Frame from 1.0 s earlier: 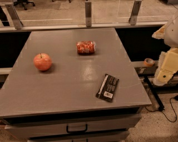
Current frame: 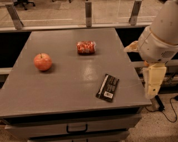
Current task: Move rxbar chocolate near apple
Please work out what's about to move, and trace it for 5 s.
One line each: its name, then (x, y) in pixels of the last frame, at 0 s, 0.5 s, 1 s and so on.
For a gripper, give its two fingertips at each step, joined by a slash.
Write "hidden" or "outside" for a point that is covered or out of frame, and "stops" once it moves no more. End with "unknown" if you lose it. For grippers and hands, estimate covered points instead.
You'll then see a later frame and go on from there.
black rxbar chocolate bar: (108, 88) (108, 88) (108, 88) (108, 88) (108, 88) (108, 88) (106, 87) (101, 83) (89, 75) (69, 69) (60, 68)
robot gripper with yellow fingers: (124, 50)/(149, 97) (106, 62)/(140, 107) (104, 63)/(141, 107) (94, 65)/(132, 102) (85, 67)/(124, 97) (80, 71)/(117, 93) (90, 78)/(114, 91) (93, 81)/(107, 88) (81, 73)/(93, 81) (61, 68)/(73, 75) (52, 66)/(64, 73)

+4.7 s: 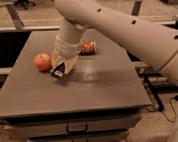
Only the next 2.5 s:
black rxbar chocolate bar: (62, 68) (59, 68) (58, 72) stops
red apple: (43, 62) (43, 62) (42, 62) (37, 58) (38, 54) (40, 53)
robot gripper with yellow fingers: (54, 66)/(66, 73) (51, 66)/(63, 73) (50, 67)/(64, 75) (45, 53)/(76, 74) (59, 38)/(92, 71) (75, 27)/(105, 68)

